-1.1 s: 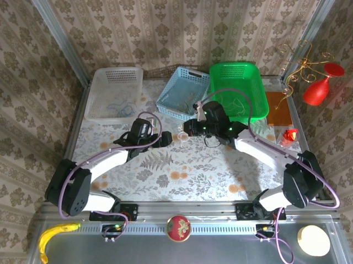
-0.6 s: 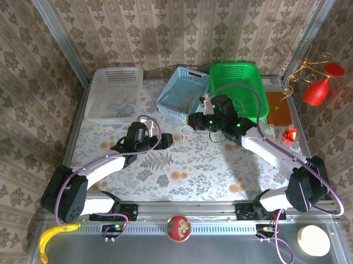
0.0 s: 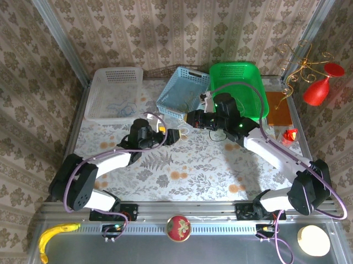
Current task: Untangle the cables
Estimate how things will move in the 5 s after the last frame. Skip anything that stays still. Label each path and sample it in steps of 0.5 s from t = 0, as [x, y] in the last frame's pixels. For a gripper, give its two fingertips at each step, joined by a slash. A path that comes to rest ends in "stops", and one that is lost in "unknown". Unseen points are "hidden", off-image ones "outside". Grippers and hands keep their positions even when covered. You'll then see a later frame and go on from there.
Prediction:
white cable: [183, 129] [184, 121] [186, 113] [189, 109] [194, 107] [196, 104] [196, 97] [199, 85] [217, 57] [235, 28] [232, 39]
robot's left gripper: [167, 129]/[180, 131] [175, 124]/[186, 128] [182, 126]/[183, 126] [177, 138]/[177, 138] [175, 141]/[175, 141] [175, 142]/[176, 143] [175, 145]/[177, 145] stops
robot's right gripper: [185, 118]/[185, 118] [183, 116]/[184, 116] [190, 103]/[190, 103] [209, 85]/[209, 85] [221, 76]/[221, 76] [227, 71]/[227, 71] [231, 51]/[231, 52] [237, 30]/[237, 30] [252, 8]/[252, 8] [257, 0]/[257, 1] [255, 4]/[256, 4]

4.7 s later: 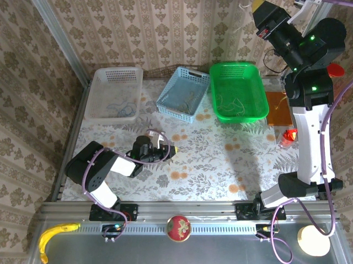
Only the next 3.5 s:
white cable: [243, 16] [224, 53] [230, 69] [238, 95] [235, 96] [229, 101] [225, 103] [224, 102]
robot's left gripper: [174, 147]/[177, 148] [171, 142]/[178, 143] [162, 133]/[173, 135] [158, 135]/[170, 137] [157, 134]/[169, 136] [150, 128]/[166, 129] [114, 116]/[133, 112] [97, 131]/[117, 127]
robot's right gripper: [257, 1]/[257, 1] [249, 12]/[250, 12] [242, 17]/[243, 17] [248, 31]/[249, 31] [237, 56]/[238, 56] [228, 69]/[239, 73] [213, 91]/[233, 93] [231, 118]/[251, 119]

